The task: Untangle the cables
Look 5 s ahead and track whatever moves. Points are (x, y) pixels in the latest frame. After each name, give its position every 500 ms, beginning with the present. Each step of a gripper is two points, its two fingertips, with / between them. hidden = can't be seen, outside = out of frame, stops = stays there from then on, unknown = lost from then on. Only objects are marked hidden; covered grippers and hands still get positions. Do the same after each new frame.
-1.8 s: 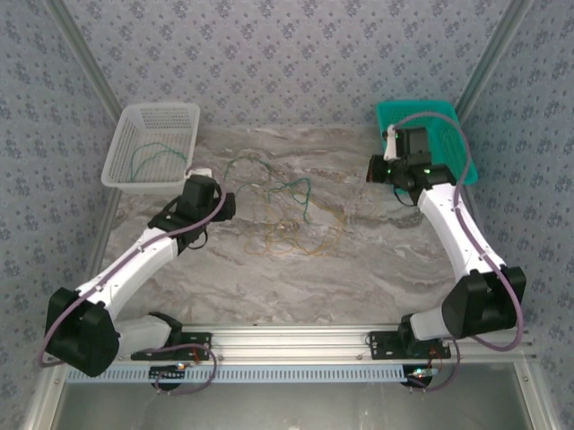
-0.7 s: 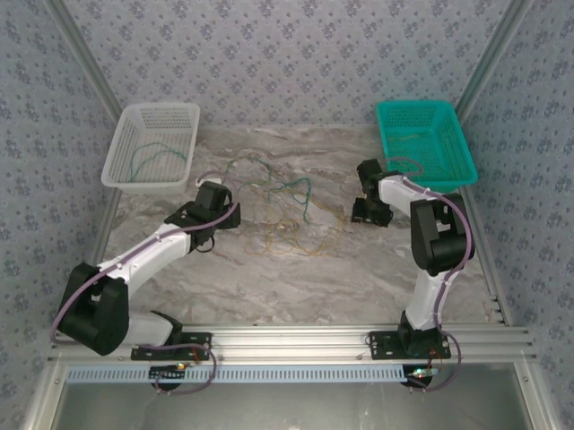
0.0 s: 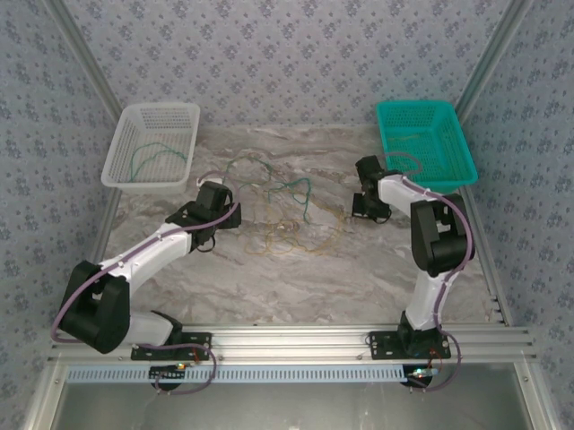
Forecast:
yellow cable: (351, 185) (351, 185) (351, 185) (351, 185) (351, 185) (351, 184) (353, 183) (358, 181) (393, 144) (440, 95) (428, 134)
robot's right gripper: (366, 215)/(366, 215) (361, 201)/(371, 203) (360, 204)/(370, 207) (365, 205)/(366, 205) (369, 182)/(370, 182) (363, 202)/(376, 205) (368, 203)/(369, 203) (366, 197)/(366, 197) (400, 136)/(400, 137) (455, 87)/(455, 87) (452, 114)/(453, 114)

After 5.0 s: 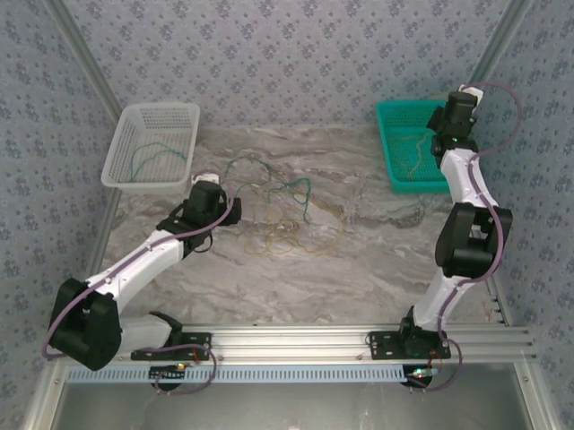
yellow cable: (428, 134) (423, 142) (419, 150) (414, 155) stops
green cable: (289, 190) (289, 190) (289, 190) (289, 190) (289, 190) (289, 190) (289, 186) (290, 185) (296, 180) (296, 192) (290, 195)
green cable: (300, 193) (300, 193) (300, 193) (300, 193) (300, 193) (300, 193) (300, 190) (303, 191) (310, 187) (312, 199) (306, 202)
robot's left gripper: (203, 204)/(233, 202) (206, 206)/(236, 205) (206, 207)/(236, 206) (212, 202)/(242, 201) (247, 194)/(271, 198) (258, 191)/(279, 194) (239, 192)/(263, 194) (236, 193)/(260, 195) (233, 190)/(258, 192) (246, 181)/(267, 191) (267, 192)/(278, 201)
robot's right gripper: (452, 114)/(453, 114) (424, 143)/(424, 143) (413, 152)/(422, 156) (407, 124)/(426, 131) (332, 187)/(345, 188) (314, 188)/(323, 190) (308, 180)/(310, 180) (311, 184)/(312, 184) (320, 166)/(320, 166) (318, 184)/(318, 184) (307, 183)/(307, 182)

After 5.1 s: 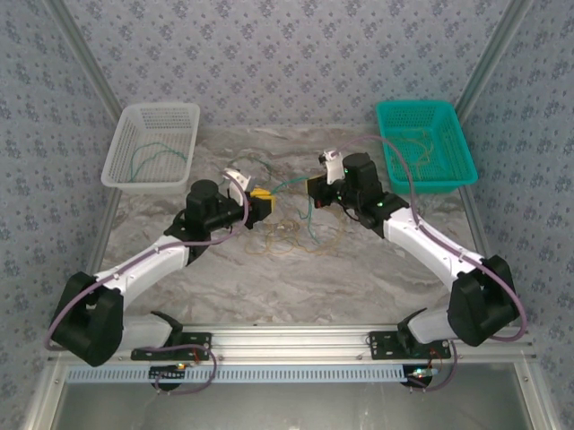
green cable: (289, 195) (285, 203) (281, 210) (277, 218) (278, 217) (278, 214) (276, 203) (248, 196) (202, 172) (175, 150) (170, 150)
green cable: (305, 202) (300, 210) (295, 217) (290, 225) (293, 219) (296, 212) (307, 204) (311, 187) (354, 183) (347, 187) (343, 195)
robot's left gripper: (270, 194)/(275, 198) (268, 200)/(268, 200) (276, 207)/(276, 207) (281, 214)/(281, 214) (281, 211)/(281, 212) (270, 202)/(270, 203) (263, 197)/(263, 197) (220, 187)/(221, 188) (188, 184)/(188, 184) (157, 158)/(158, 157) (143, 142)/(144, 141)
robot's right gripper: (307, 182)/(307, 182) (298, 194)/(307, 188) (290, 222)/(303, 196) (284, 224)/(290, 206) (287, 212)/(287, 211) (303, 198)/(303, 198) (313, 192)/(313, 191) (342, 175)/(343, 175) (373, 166)/(374, 166) (374, 168)/(375, 168) (365, 178)/(365, 178)

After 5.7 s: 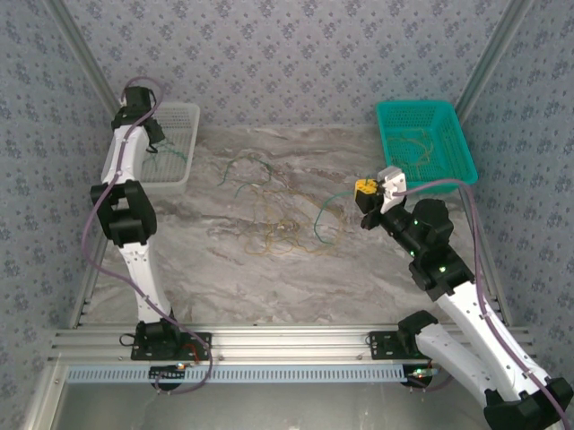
green cable: (337, 205) (329, 209) (310, 212) (300, 213) (299, 211) (295, 205) (294, 198) (290, 196) (278, 198) (267, 198) (252, 187)
robot's left gripper: (137, 140)/(149, 136) (143, 155)/(166, 149) (248, 181)/(269, 200) (278, 188)/(290, 207) (275, 181)/(287, 204) (288, 195)/(292, 206) (290, 196)/(291, 197) (283, 191)/(283, 191) (272, 186)/(273, 186) (264, 188)/(264, 189) (255, 177)/(255, 178)
robot's right gripper: (357, 184)/(357, 183) (349, 185)/(349, 184) (316, 184)/(316, 184) (304, 183)/(305, 183) (319, 174)/(319, 173) (309, 179)/(309, 178) (311, 175)/(312, 175) (289, 193)/(289, 192) (270, 194)/(278, 190) (263, 199)/(276, 192) (271, 216)/(286, 207)

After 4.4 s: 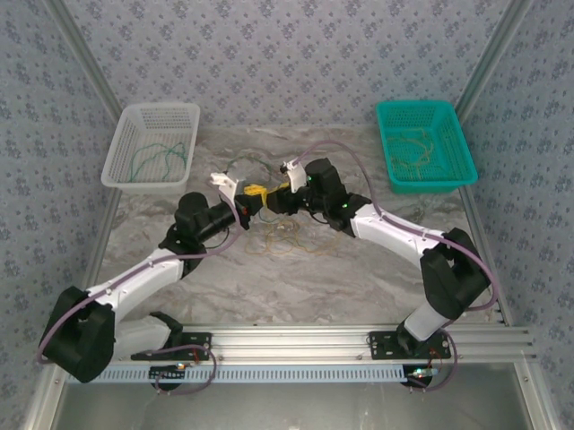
green cable: (270, 200) (255, 189) (219, 171) (164, 149) (157, 144) (153, 142) (153, 144) stops
robot's left gripper: (265, 189)/(266, 189) (257, 179)/(258, 179) (213, 152)/(214, 152) (140, 119)/(140, 119) (142, 108)/(142, 107) (138, 142)/(150, 130) (211, 151)/(237, 152) (251, 193)/(271, 202) (262, 188)/(283, 200) (315, 222)/(332, 242) (324, 235)/(334, 247)
robot's right gripper: (264, 198)/(274, 193) (266, 214)/(281, 205) (292, 206)/(312, 193) (292, 209)/(311, 195) (293, 207)/(314, 193) (295, 207)/(316, 192) (314, 183)/(335, 178) (314, 190)/(333, 188) (336, 219)/(352, 220) (355, 215)/(371, 220) (367, 212)/(384, 218)

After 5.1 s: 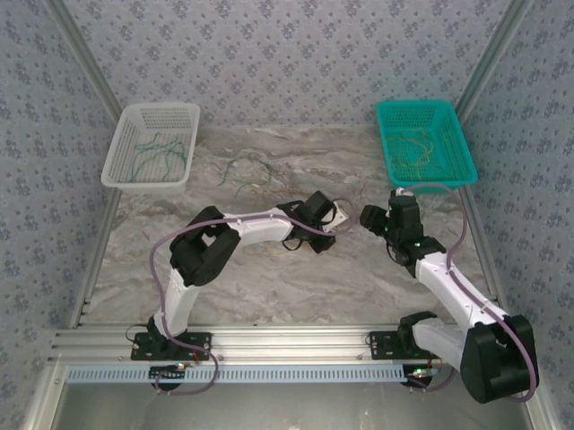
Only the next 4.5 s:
yellow cable: (306, 225) (304, 218) (300, 218) (301, 224) (300, 224) (296, 220) (292, 212) (296, 206) (298, 193) (301, 177)
yellow cable: (274, 230) (272, 228) (269, 228) (269, 228) (269, 228) (267, 227) (265, 226) (265, 225) (269, 222) (274, 219)
robot's left gripper: (327, 239)/(330, 242) (323, 220)/(324, 221) (311, 220)/(312, 221) (311, 224)/(314, 227) (320, 246)/(323, 250) (313, 232)/(314, 233) (302, 209)/(302, 209) (296, 198)/(297, 199) (273, 178)/(274, 178) (219, 145)/(219, 145)
robot's right gripper: (367, 211)/(384, 218) (362, 209)/(379, 215) (338, 203)/(351, 211) (346, 203)/(359, 212) (350, 203)/(364, 212) (350, 203)/(364, 211) (346, 206)/(359, 216) (316, 211)/(327, 216) (319, 193)/(320, 193) (354, 154)/(354, 154)

